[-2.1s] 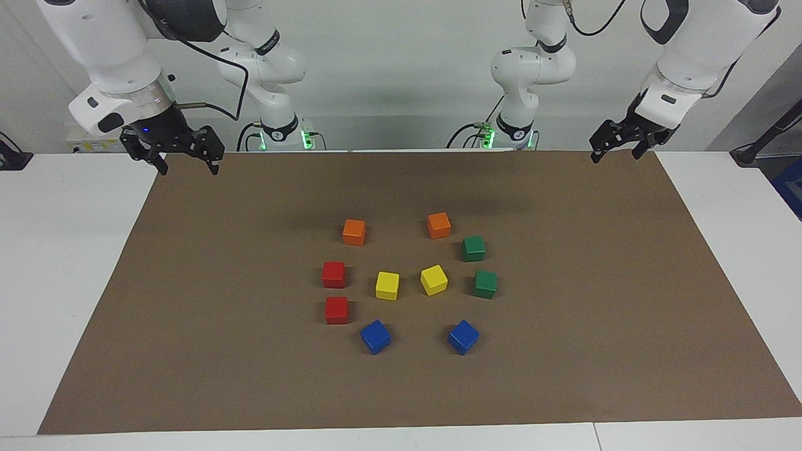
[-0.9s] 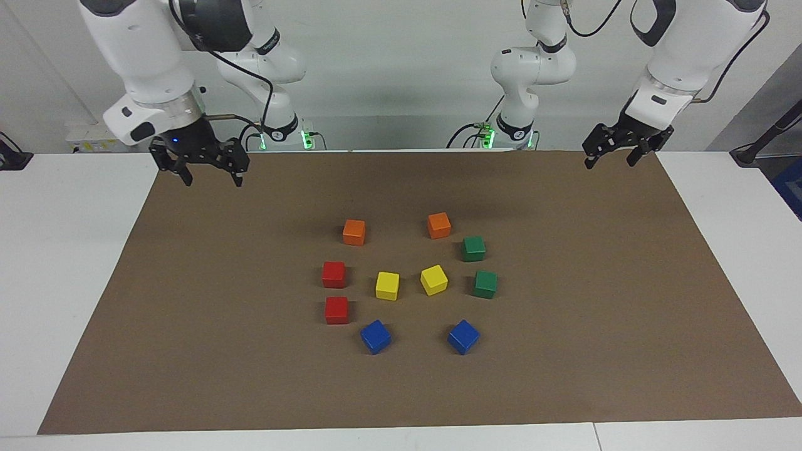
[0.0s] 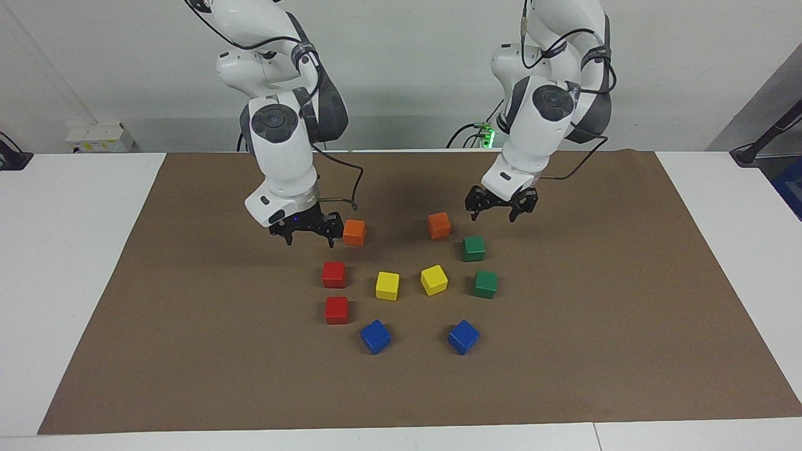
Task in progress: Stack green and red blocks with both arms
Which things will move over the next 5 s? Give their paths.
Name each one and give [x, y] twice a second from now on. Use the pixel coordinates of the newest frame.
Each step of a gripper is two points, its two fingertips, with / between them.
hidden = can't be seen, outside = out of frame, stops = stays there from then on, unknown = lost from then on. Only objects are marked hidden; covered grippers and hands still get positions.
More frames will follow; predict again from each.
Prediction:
red block: [333, 274] [333, 274] [333, 274] [333, 274] [333, 274] [322, 273] [266, 276] [224, 283] [229, 285] stops
green block: [472, 248] [472, 248] [472, 248] [472, 248] [473, 250] [491, 245] [564, 225] [618, 218] [610, 230] [606, 242] [606, 243]
robot's left gripper: [477, 217]/[512, 218] [462, 235]/[495, 236] [457, 245]/[489, 244] [454, 249]/[485, 247] [461, 251]/[479, 250] [498, 238]/[517, 235] [595, 209]/[613, 207] [602, 220]/[619, 219] [599, 236]/[616, 234] [596, 244]/[613, 242] [595, 239]/[626, 238]
robot's right gripper: [291, 242]/[329, 244] [302, 253]/[339, 254] [305, 260]/[341, 261] [316, 268]/[351, 268] [319, 276]/[351, 277] [295, 270]/[317, 269] [206, 276]/[229, 274] [215, 283]/[237, 280] [220, 286]/[241, 283] stops

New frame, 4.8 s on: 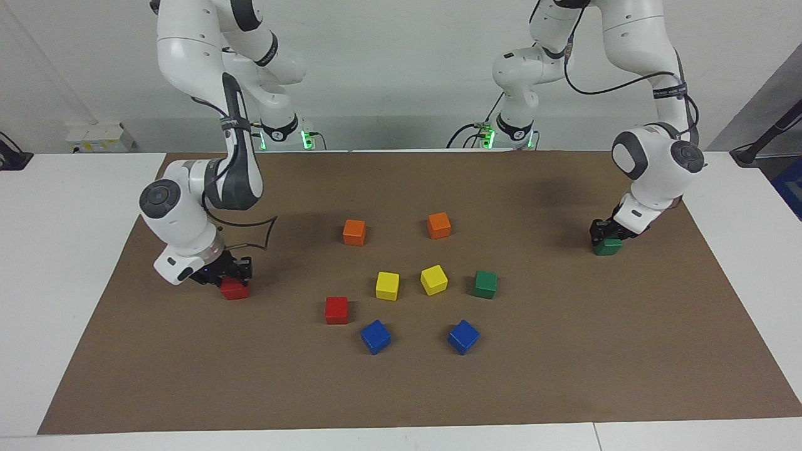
red block: [336, 309] [336, 309] [336, 309] [336, 309] [336, 309] [336, 309] [336, 309] [329, 306] [277, 293] [211, 265] [211, 275]
green block: [485, 284] [485, 284] [485, 284] [485, 284] [485, 284] [485, 284] [485, 284] [484, 282] [507, 268] [606, 223] [633, 227]
robot's left gripper: [594, 242]/[620, 241] [611, 228]/[646, 230] [532, 239]/[570, 247] [483, 260]/[519, 272] [467, 267]/[501, 280] [468, 272]/[501, 284] [466, 273]/[498, 285] [471, 278]/[490, 285] [495, 264]/[515, 269] [592, 219]/[614, 219] [619, 224]/[639, 223]
robot's right gripper: [223, 286]/[244, 283] [199, 268]/[238, 264] [247, 267]/[290, 266] [272, 298]/[313, 297] [296, 308]/[336, 308] [312, 317]/[351, 316] [318, 320]/[355, 318] [325, 314]/[347, 313] [262, 296]/[286, 295] [200, 268]/[224, 267] [202, 278]/[225, 278]

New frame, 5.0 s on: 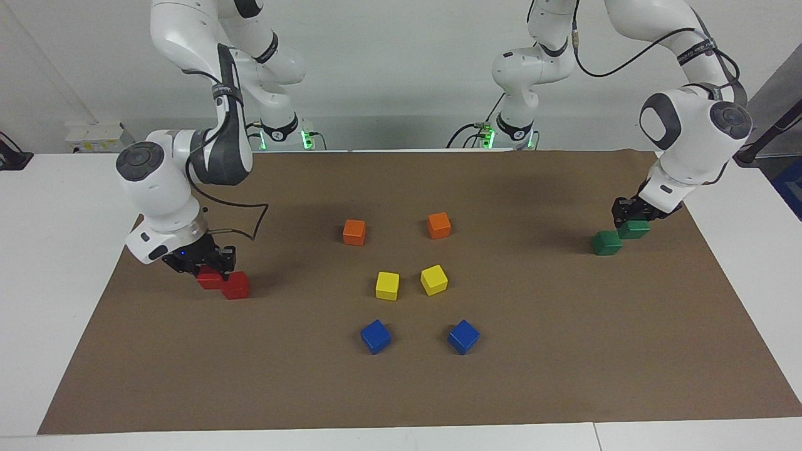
red block: [211, 276] [226, 272] [221, 271] [219, 272] [222, 274] [225, 275] stops
green block: [633, 227] [630, 231] [620, 233] stops
robot's left gripper: [619, 223]/[639, 223] [617, 229]/[637, 229] [608, 231]/[627, 231] [605, 233]/[624, 234] [604, 234]/[624, 235] [603, 228]/[637, 231] [624, 216]/[661, 219] [618, 199]/[658, 198] [612, 168]/[651, 165] [605, 152]/[644, 150] [606, 161]/[645, 159]
robot's right gripper: [202, 278]/[224, 278] [216, 276]/[239, 273] [212, 274]/[234, 271] [211, 276]/[233, 273] [213, 277]/[235, 274] [218, 279]/[240, 277] [216, 280]/[242, 276] [203, 276]/[243, 271] [183, 213]/[228, 210] [173, 165]/[219, 163] [174, 172]/[220, 170]

